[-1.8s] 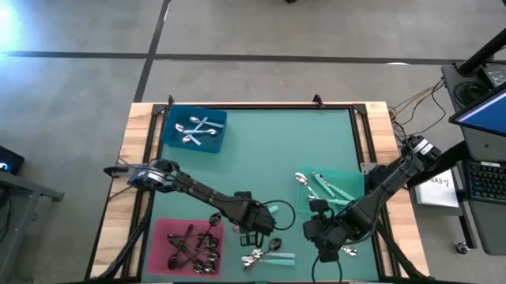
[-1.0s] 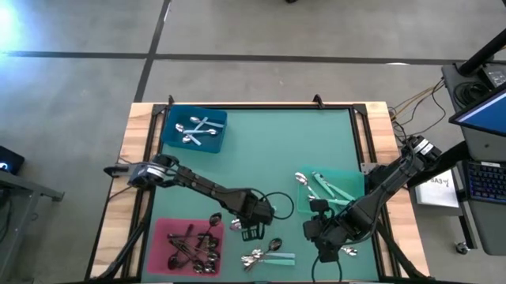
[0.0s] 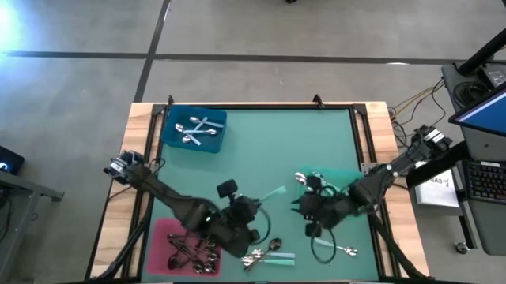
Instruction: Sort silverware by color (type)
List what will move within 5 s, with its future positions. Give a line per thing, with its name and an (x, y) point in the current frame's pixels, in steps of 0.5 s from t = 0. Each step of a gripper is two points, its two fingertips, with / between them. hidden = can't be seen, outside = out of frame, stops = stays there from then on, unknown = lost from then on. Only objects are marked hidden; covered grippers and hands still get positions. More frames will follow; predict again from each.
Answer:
mint-handled spoon: (266, 198) (272, 206) (274, 207) (276, 205) hidden hidden hidden (329, 199) stops
black spoon: (264, 254) (264, 254) (264, 254) (264, 254) (264, 254) (264, 254) (264, 254) (264, 253) (264, 252) (265, 249) (267, 241)
robot's left gripper: (259, 200)/(260, 201) (268, 216)/(268, 217) (272, 206)/(272, 207) (275, 204)/(275, 205) (274, 201)/(276, 204) (274, 204)/(277, 209) (265, 238)/(267, 243) (260, 257)/(262, 262) (260, 252)/(262, 257) (259, 256)/(259, 256) (259, 240)/(259, 240)
robot's right gripper: (293, 208)/(293, 203) (284, 209)/(283, 201) (276, 215)/(274, 203) (268, 211)/(267, 202) (275, 191)/(275, 190) (312, 187)/(313, 186) (324, 198)/(326, 192) (317, 203)/(320, 194) stops

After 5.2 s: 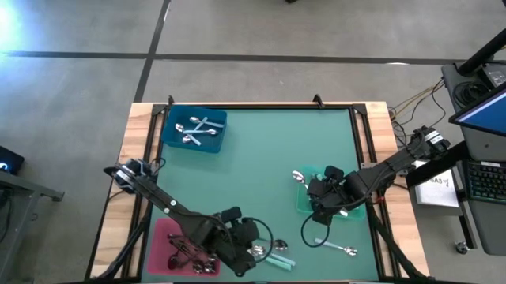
black spoon: (267, 241) (267, 241) (267, 239) (268, 237) (268, 234) (269, 226) (251, 227) (229, 230) (207, 233) (203, 234) (203, 235)
robot's left gripper: (256, 237)/(256, 237) (255, 240)/(256, 242) (257, 233)/(258, 239) (258, 234)/(259, 240) (259, 233)/(259, 234) (261, 225)/(261, 225) (251, 225)/(251, 225) (193, 240)/(193, 241) (191, 243)/(194, 247) (250, 250)/(252, 259) (266, 258)/(266, 266)
robot's right gripper: (315, 199)/(318, 192) (315, 199)/(318, 191) (315, 200)/(317, 192) (313, 201)/(315, 193) (312, 201)/(314, 194) (312, 201)/(314, 194) (310, 202)/(312, 195) (309, 203)/(311, 195) stops

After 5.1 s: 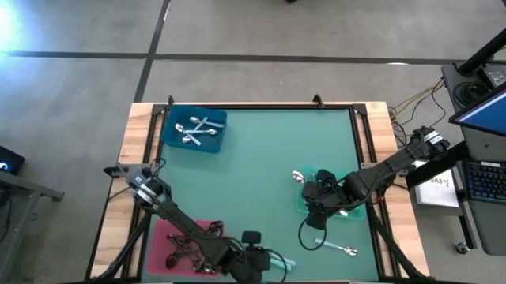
mint-handled spoon: (266, 259) (266, 259) (266, 250) (267, 235) (268, 221) (264, 200) (259, 192) (264, 190) (271, 188) (274, 184) (298, 183)
blue-handled spoon: (274, 256) (274, 255) (275, 250) (276, 242) (278, 234) stops
robot's left gripper: (267, 259)/(267, 267) (267, 257)/(267, 265) (266, 254)/(266, 260) (267, 250)/(267, 252) (264, 222)/(265, 224) (255, 198)/(256, 199) (253, 191)/(254, 192) (260, 193)/(261, 194) (270, 195)/(271, 196) (271, 191)/(273, 192) (267, 191)/(271, 195)
robot's right gripper: (306, 205)/(308, 197) (305, 205)/(307, 197) (304, 206)/(306, 198) (303, 206)/(305, 198) (300, 207)/(302, 200) (305, 202)/(307, 195) (279, 206)/(279, 201) (272, 190)/(273, 182) (271, 188)/(272, 178) (271, 183)/(272, 181) (298, 169)/(298, 168)

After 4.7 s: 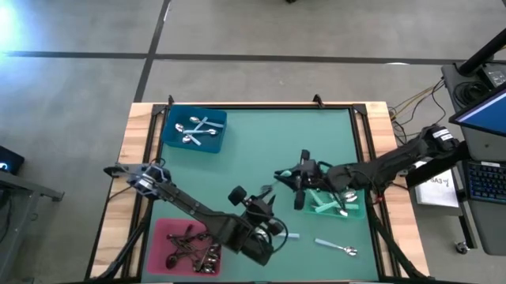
mint-handled spoon: (275, 182) (314, 183) hidden (338, 192) stops
blue-handled spoon: (336, 247) (336, 247) (336, 247) (336, 247) (336, 247) (336, 247) (336, 245) (324, 234) (312, 223) (298, 211) (280, 197)
robot's left gripper: (271, 190)/(274, 193) (266, 192)/(270, 196) (265, 191)/(269, 195) (260, 193)/(264, 197) (259, 197)/(263, 201) (259, 200)/(262, 205) (259, 203)/(262, 208) (257, 213)/(260, 218) (262, 228)/(263, 233) (220, 183)/(222, 188) (238, 189)/(238, 194)
robot's right gripper: (274, 176)/(274, 174) (318, 172)/(319, 170) (332, 194)/(335, 188) (331, 233)/(333, 224) (333, 248)/(335, 239) (329, 247)/(330, 239) (330, 243)/(330, 241) (307, 236)/(307, 235) (292, 226)/(292, 225) (292, 207)/(292, 205) (269, 185)/(269, 183)

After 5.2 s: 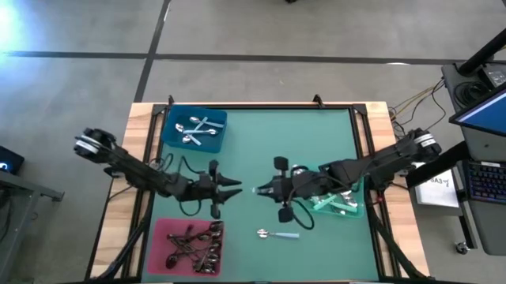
blue-handled spoon: (273, 191) (269, 188) (265, 186) (257, 176) (220, 138) hidden hidden hidden (212, 130) stops
robot's left gripper: (242, 184)/(242, 190) (251, 180)/(253, 191) (255, 184)/(256, 193) (256, 182)/(256, 183) (233, 144)/(233, 144) (190, 123)/(191, 124) (199, 121)/(202, 124) (239, 142)/(240, 146) (244, 165)/(245, 170) (243, 178)/(243, 184) (242, 181)/(242, 187)
robot's right gripper: (258, 191)/(258, 189) (252, 187)/(252, 186) (249, 191)/(249, 189) (254, 183)/(254, 179) (271, 181)/(272, 172) (279, 177)/(281, 170) (280, 195)/(282, 189) (283, 225)/(283, 220) (281, 235)/(281, 230) (279, 240)/(279, 235) (279, 234)/(279, 229)

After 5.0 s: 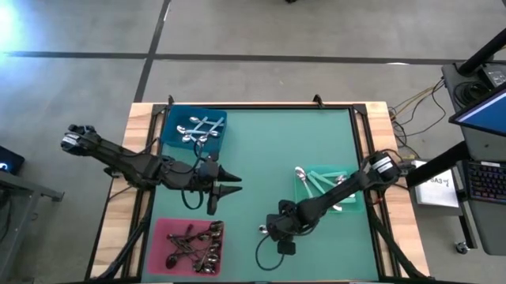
blue-handled spoon: (281, 230) (279, 229) (251, 222) (236, 218) (231, 217) (218, 192) hidden hidden (201, 122) stops
robot's left gripper: (242, 181)/(242, 187) (233, 204)/(232, 210) (225, 217)/(226, 223) (232, 210)/(234, 216) (237, 214)/(238, 219) (231, 198)/(232, 200) (189, 129)/(191, 130) (192, 116)/(194, 117) (197, 119)/(200, 121) (214, 138)/(215, 141) (193, 149)/(195, 152)
robot's right gripper: (279, 234)/(279, 229) (282, 230)/(282, 229) (253, 222)/(253, 221) (228, 218)/(228, 217) (225, 218)/(225, 217) (231, 206)/(231, 200) (265, 188)/(266, 179) (280, 173)/(281, 166) (284, 164)/(286, 157) (295, 160)/(298, 153) (291, 174)/(292, 167)

